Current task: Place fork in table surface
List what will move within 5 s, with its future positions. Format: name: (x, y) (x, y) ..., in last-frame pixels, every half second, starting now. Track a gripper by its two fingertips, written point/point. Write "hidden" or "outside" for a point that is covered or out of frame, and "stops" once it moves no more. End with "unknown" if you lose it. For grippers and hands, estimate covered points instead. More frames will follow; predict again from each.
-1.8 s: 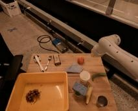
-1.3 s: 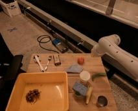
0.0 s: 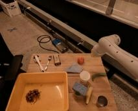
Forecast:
robot's right gripper: (92, 59)/(90, 53) (92, 58)/(90, 53) (83, 56)/(79, 52) (73, 57)/(68, 53) (73, 57)/(68, 53) (66, 54)/(61, 51) (54, 55)/(49, 53) (49, 56)/(44, 55) (50, 58)/(44, 56) (49, 58)/(45, 57) (52, 59)/(42, 57)

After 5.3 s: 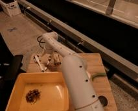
silver fork: (48, 63) (48, 63) (48, 63) (48, 63) (48, 63) (48, 63) (48, 63) (48, 63) (47, 64) (45, 61) (43, 56)
robot's right gripper: (54, 59)/(41, 57) (53, 59)/(41, 57) (51, 58)/(38, 57) (51, 58)/(38, 57) (52, 59)/(40, 57) (53, 61)/(42, 58) (55, 61)/(43, 58) (51, 61)/(46, 60) (49, 61)/(48, 60) (48, 60)/(46, 59) (45, 55)/(43, 54)

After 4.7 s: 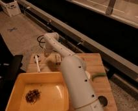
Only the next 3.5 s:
silver fork: (44, 59) (43, 55) (49, 57) (53, 59) (60, 59) (64, 60) (65, 63) (64, 63)
robot's right gripper: (47, 58)/(45, 57) (45, 53)/(43, 53) (52, 53)/(50, 52) (57, 55)/(55, 54) (63, 56)/(62, 55) (69, 58)/(66, 56) (72, 61)/(63, 56) (71, 61)/(62, 55)

